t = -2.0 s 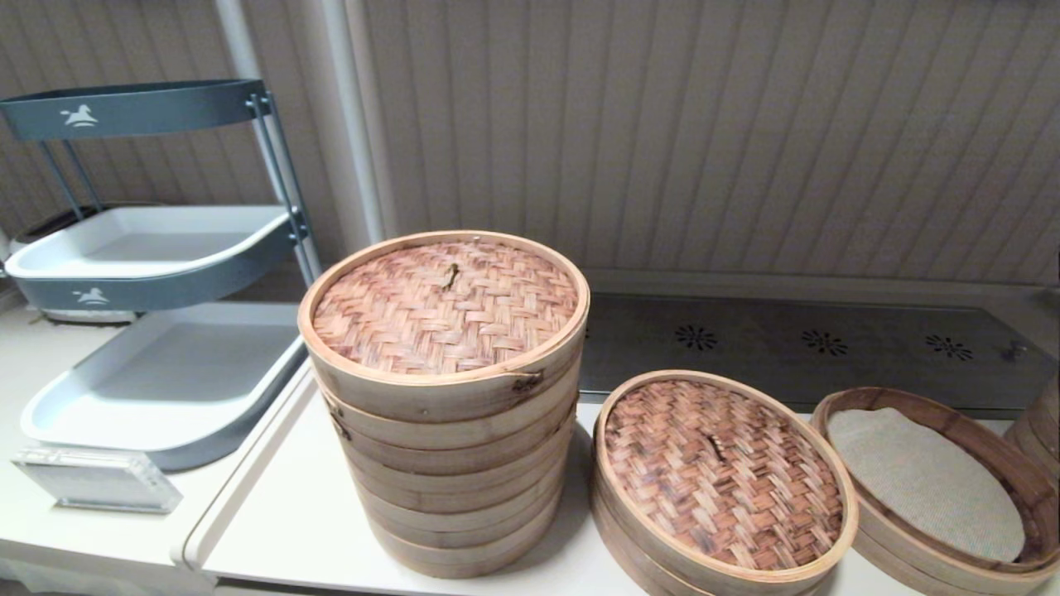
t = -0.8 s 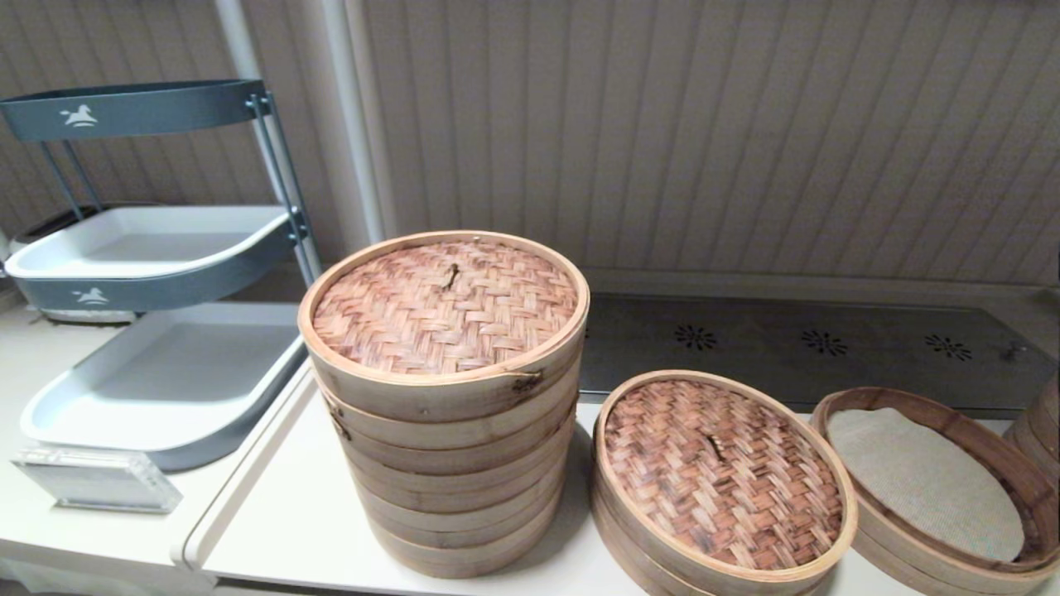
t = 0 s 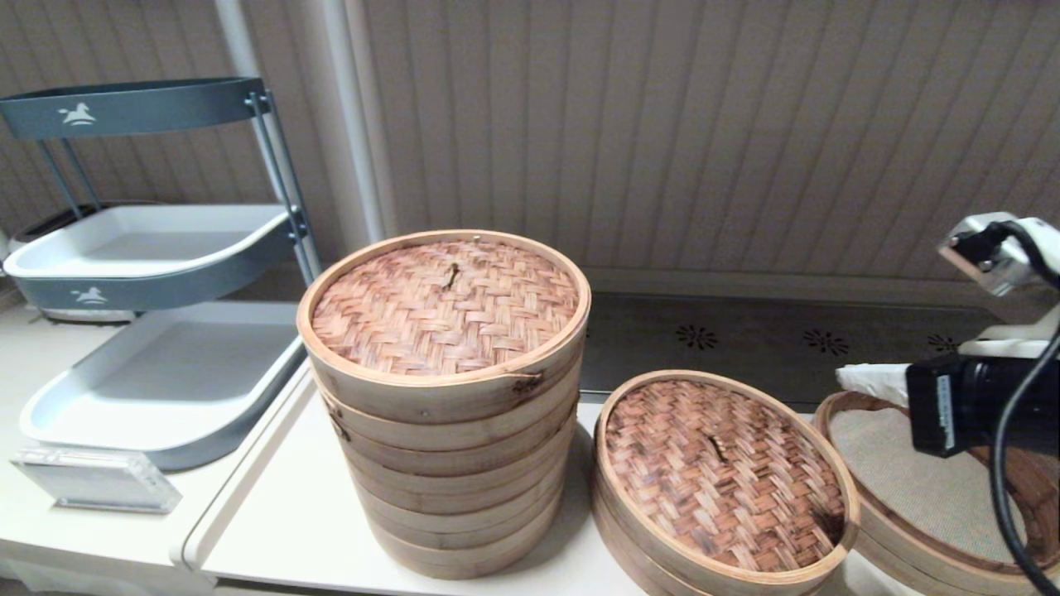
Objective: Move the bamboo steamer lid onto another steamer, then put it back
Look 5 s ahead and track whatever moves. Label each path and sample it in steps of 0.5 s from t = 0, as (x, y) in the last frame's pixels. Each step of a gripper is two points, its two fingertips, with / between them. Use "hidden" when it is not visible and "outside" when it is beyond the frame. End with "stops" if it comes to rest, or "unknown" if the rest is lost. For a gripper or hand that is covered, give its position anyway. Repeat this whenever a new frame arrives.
woven bamboo steamer lid: (724, 482) (724, 482) (724, 482) (724, 482) (724, 482) (724, 482) (726, 482) (740, 478) (780, 459) (826, 443) (887, 440)
robot's right gripper: (832, 375)/(836, 374) (760, 423)/(790, 413) (705, 435)/(769, 417) (689, 451)/(763, 429) (685, 457)/(760, 435) (710, 459)/(741, 451) (727, 458)/(730, 457) (733, 435)/(736, 434) (755, 411)/(758, 411) (817, 387)/(821, 387) (889, 389)/(894, 389)

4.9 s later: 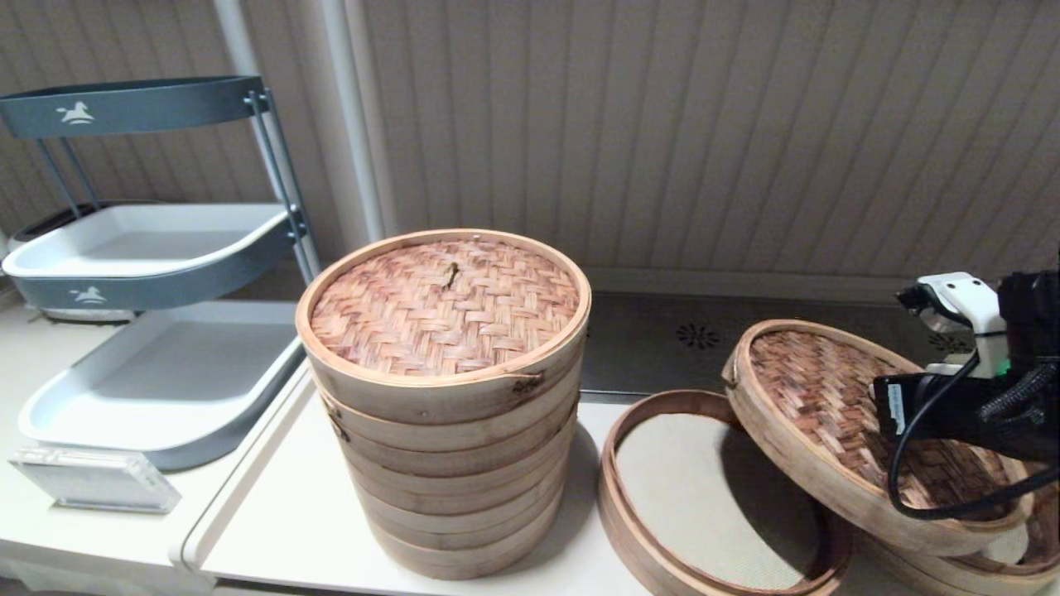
woven bamboo steamer lid: (873, 439) (927, 445) (963, 461) (963, 468) (959, 472) (960, 473) (960, 475) (953, 477) stops
robot's right gripper: (874, 387)/(878, 386) (933, 396)/(937, 395) (974, 415)/(979, 415) (972, 431)/(976, 431) (960, 436)/(964, 436) (965, 437)/(969, 438) (963, 433)/(967, 434) (959, 441)/(963, 441) (939, 439)/(982, 442) (936, 413)/(1021, 418) (975, 419)/(1011, 419)

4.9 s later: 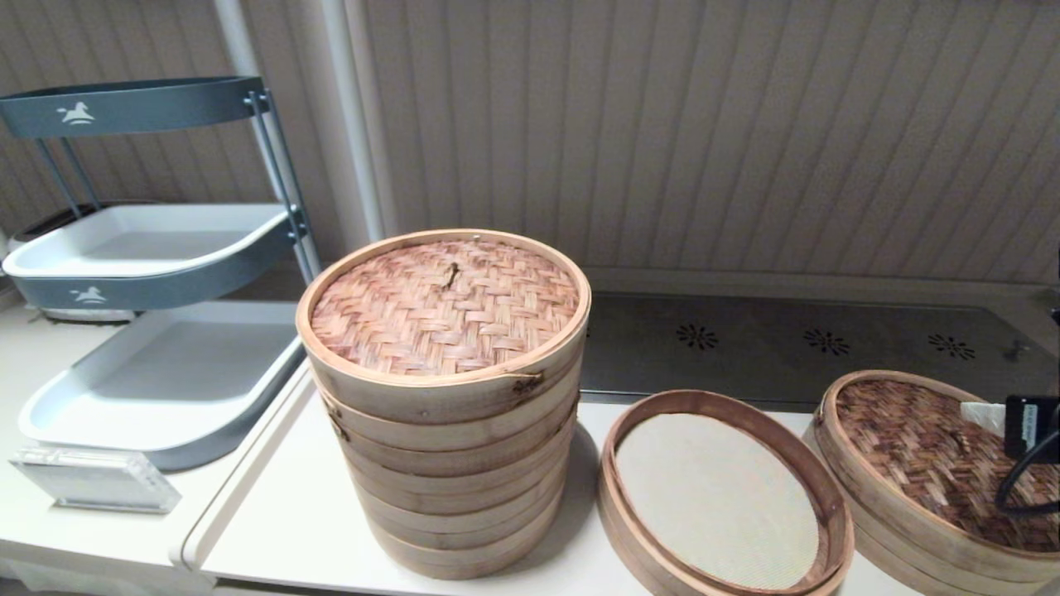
robot's right gripper: (963, 409)/(1022, 410) (1002, 449)/(1005, 449) (966, 555)/(968, 553) outside outside outside outside outside outside outside outside

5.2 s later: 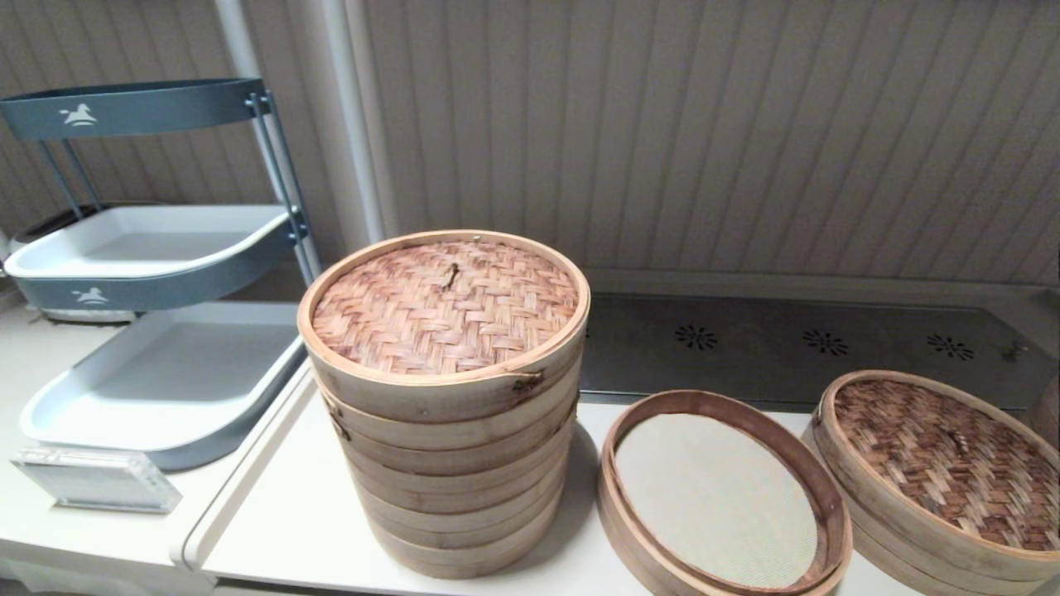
robot's right gripper: outside outside (1030, 422)/outside (971, 433)/(1054, 453) (937, 435)/(1030, 457) (920, 435)/(1015, 456) (924, 443)/(995, 459) (958, 454)/(962, 455) (962, 451)/(966, 452) (976, 432)/(980, 433) (953, 431)/(993, 440)

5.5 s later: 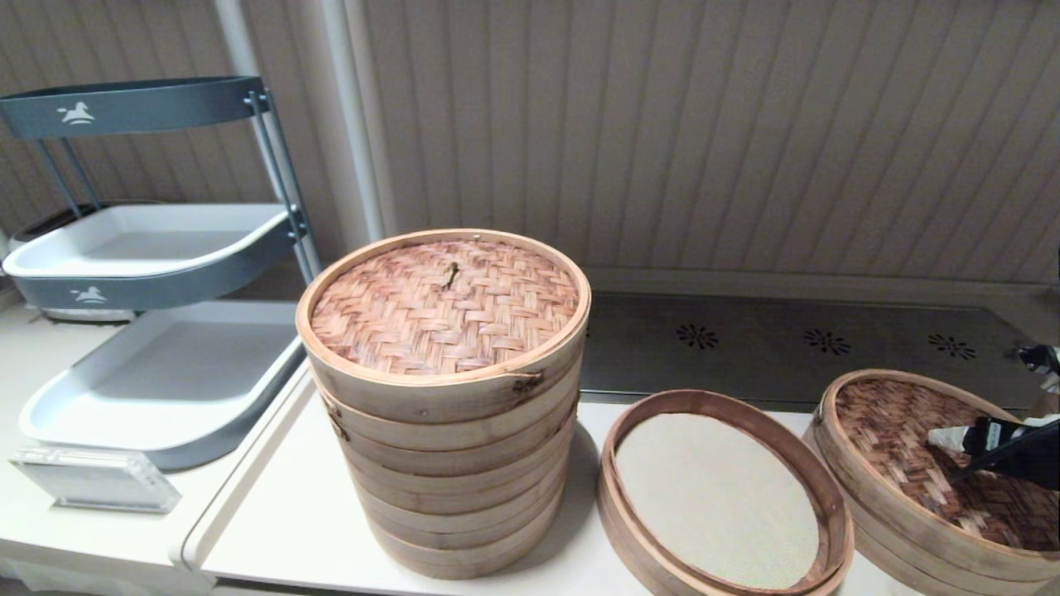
woven bamboo steamer lid: (951, 477) (951, 477) (951, 477) (951, 477) (960, 473) (968, 469) (974, 463) (969, 458) (941, 456) (891, 462) (841, 467)
robot's right gripper: (927, 438)/(1000, 455) (934, 444)/(987, 457) (953, 454)/(959, 455) (958, 445)/(963, 447) (965, 437)/(970, 438) (973, 429)/(978, 430) (976, 425)/(981, 426) (973, 417)/(978, 418) (940, 409)/(945, 409) (874, 405)/(879, 405) (829, 406)/(833, 406)

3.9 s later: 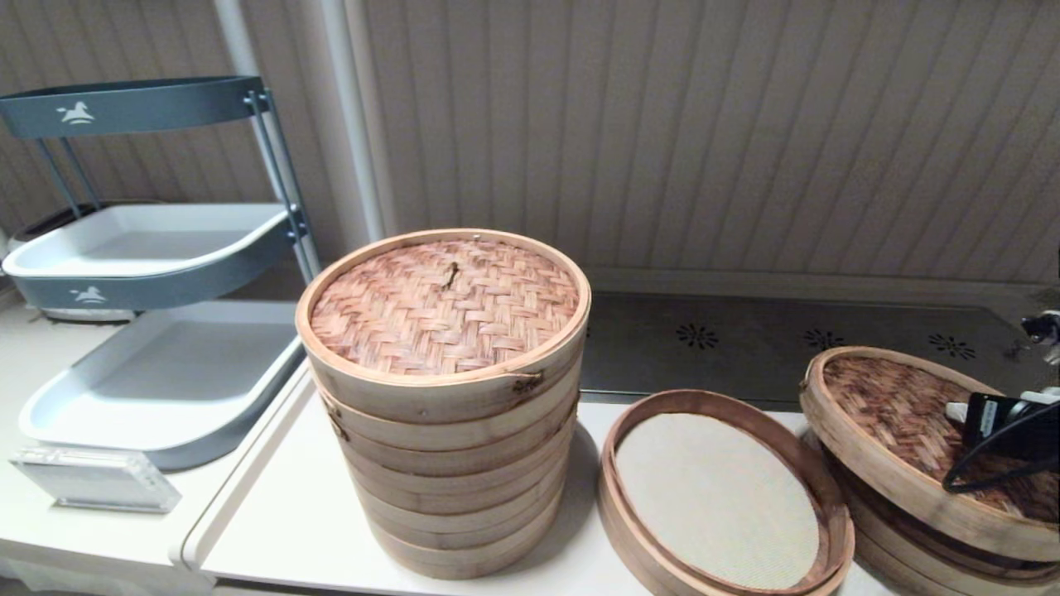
woven bamboo steamer lid: (947, 455) (898, 461) (848, 467) (800, 472) (783, 477) (767, 482) (753, 485) (744, 483) (737, 486) stops
robot's right gripper: (947, 409)/(952, 410) (879, 405)/(884, 406) (834, 405)/(838, 405) (801, 419)/(805, 418) (783, 431)/(787, 430) (763, 425)/(767, 424) (752, 435)/(756, 434) (743, 437)/(747, 436) (727, 443)/(731, 442) (729, 453)/(732, 452) (717, 453)/(741, 446)

